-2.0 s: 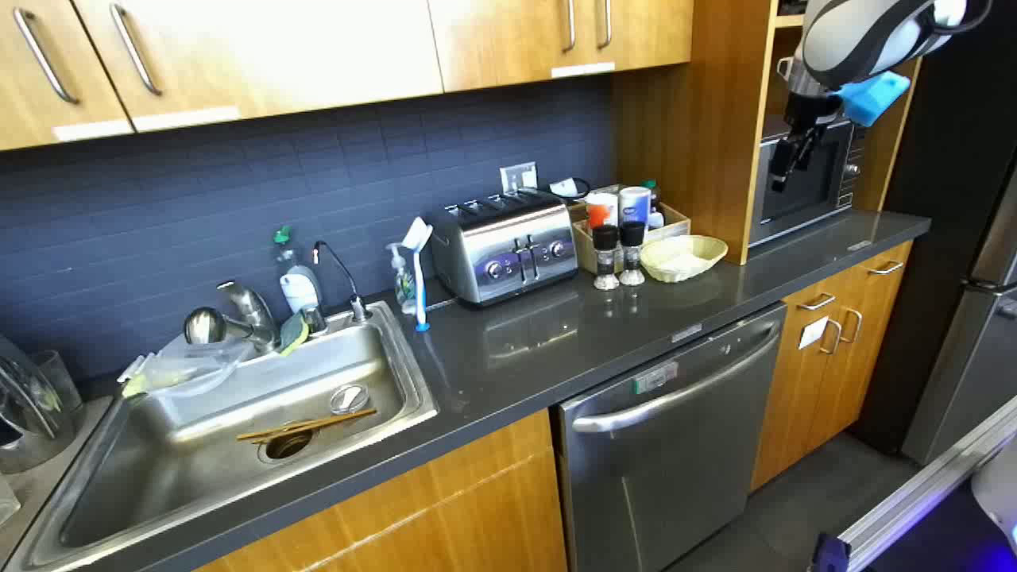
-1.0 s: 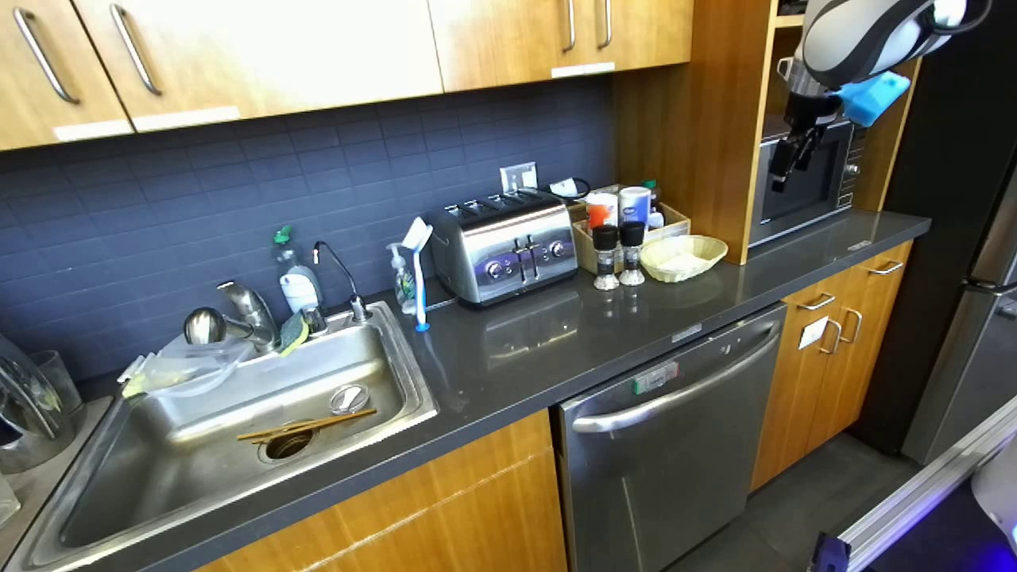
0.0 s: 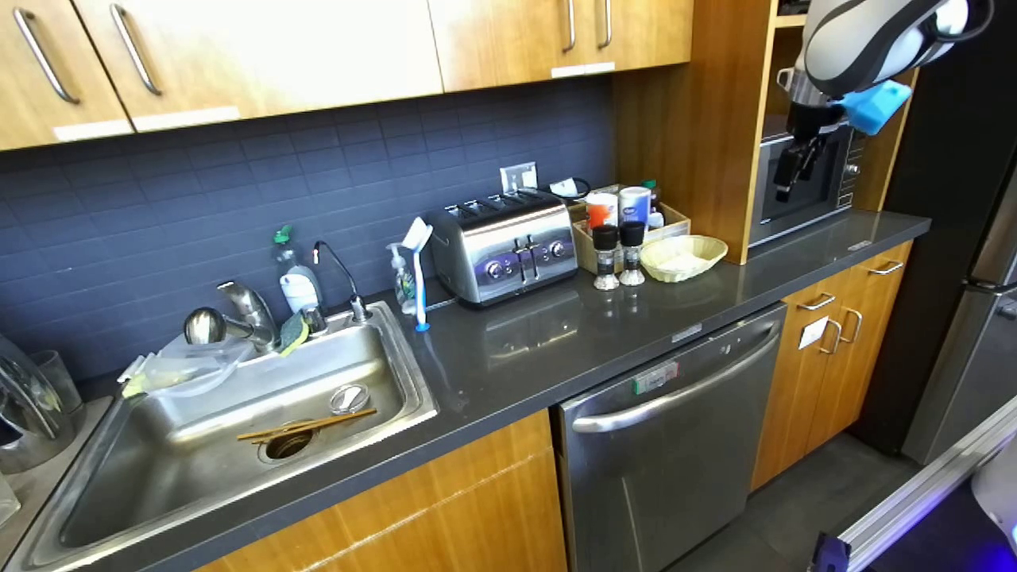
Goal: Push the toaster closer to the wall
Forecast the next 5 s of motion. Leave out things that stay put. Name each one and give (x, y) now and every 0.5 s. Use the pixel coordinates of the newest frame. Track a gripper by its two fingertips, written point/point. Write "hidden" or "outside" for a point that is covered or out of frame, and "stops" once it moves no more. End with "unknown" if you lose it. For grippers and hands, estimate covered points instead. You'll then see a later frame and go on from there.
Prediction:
gripper: (800, 177)/(780, 198) (815, 186)/(802, 209) (837, 202)/(840, 231) (837, 204)/(853, 234) (832, 211)/(857, 241) (832, 211)/(857, 241) (832, 211)/(857, 241) (832, 211)/(857, 241) (831, 212)/(857, 241) (818, 216)/(845, 245) (783, 229)/(817, 258)

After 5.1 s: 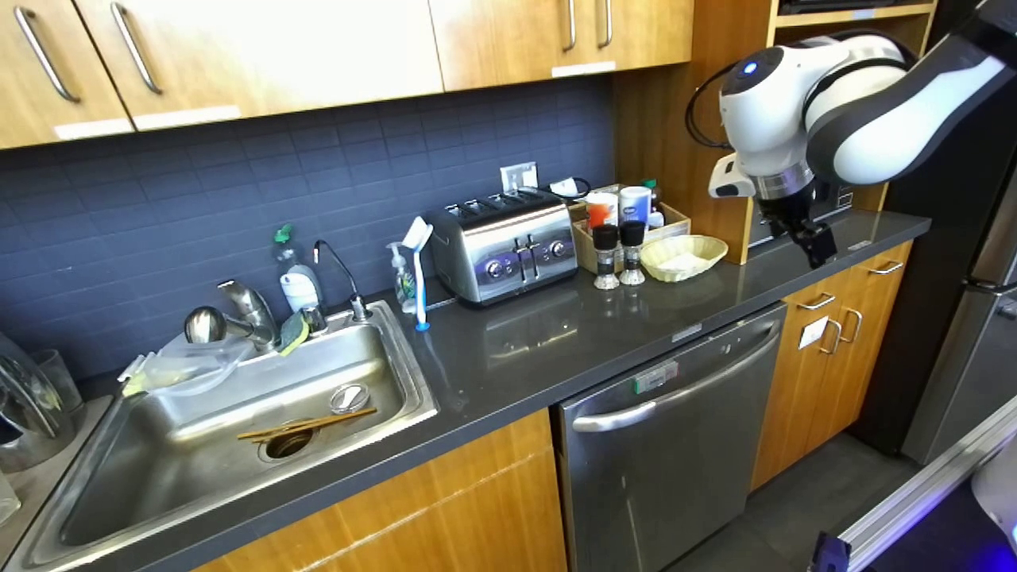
gripper: (777, 233)/(813, 261) (751, 255)/(795, 280) (719, 267)/(770, 292) (702, 277)/(757, 298) (702, 276)/(758, 298) (660, 292)/(717, 313) (605, 299)/(662, 322) (575, 294)/(628, 317) (560, 290)/(608, 314) (538, 289)/(584, 314) (545, 282)/(568, 296)

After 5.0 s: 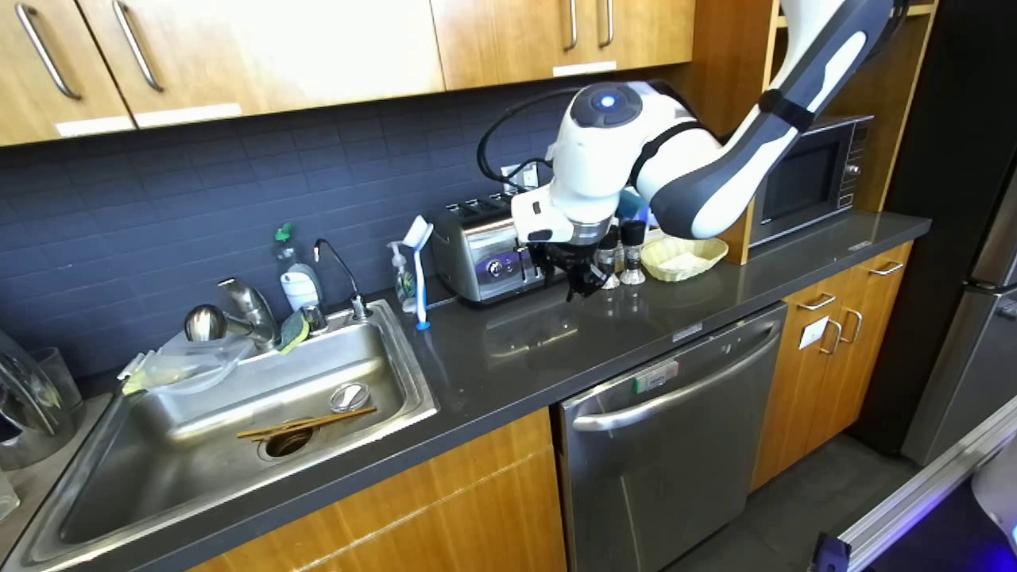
gripper: (545, 282)/(568, 296) (554, 278)/(555, 278) (558, 298)/(559, 299) (543, 299)/(550, 305) (547, 289)/(570, 308) (573, 299)/(577, 301) (586, 300)/(586, 300) (583, 302)/(583, 303) (536, 301)/(536, 302) (511, 284)/(512, 284) (506, 262)/(506, 263)

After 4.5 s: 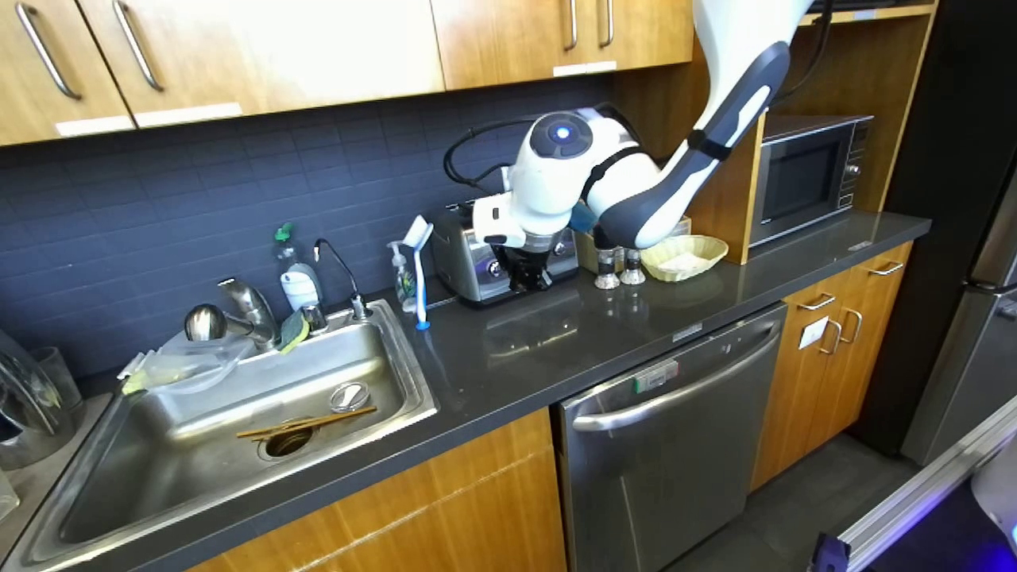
gripper: (513, 286)/(513, 286) (505, 263)/(506, 263) (515, 261)/(516, 261) (511, 264)/(511, 264) (504, 261)/(504, 261) (505, 255)/(505, 256) (508, 254)/(508, 254) (508, 254)/(508, 254) (506, 255)/(506, 256) (506, 254)/(506, 255) (512, 247)/(513, 248)

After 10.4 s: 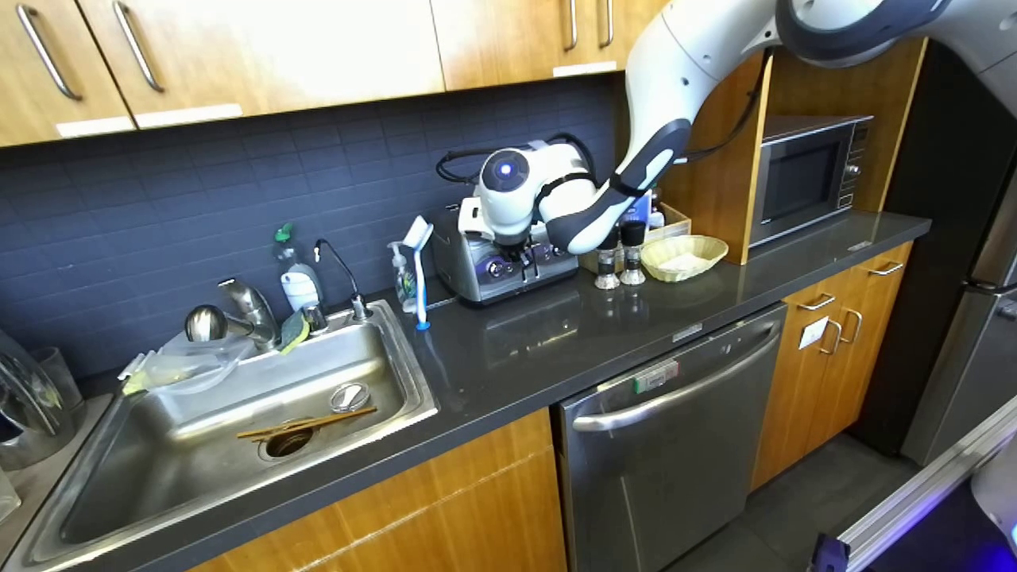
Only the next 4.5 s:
gripper: (507, 255)/(507, 255) (507, 255)/(507, 255) (506, 255)/(507, 256) (504, 255)/(505, 255) (511, 257)/(512, 258) (526, 254)/(527, 254) (544, 254)/(544, 254) (555, 247)/(556, 248) (557, 241)/(558, 241) (571, 233)/(571, 233)

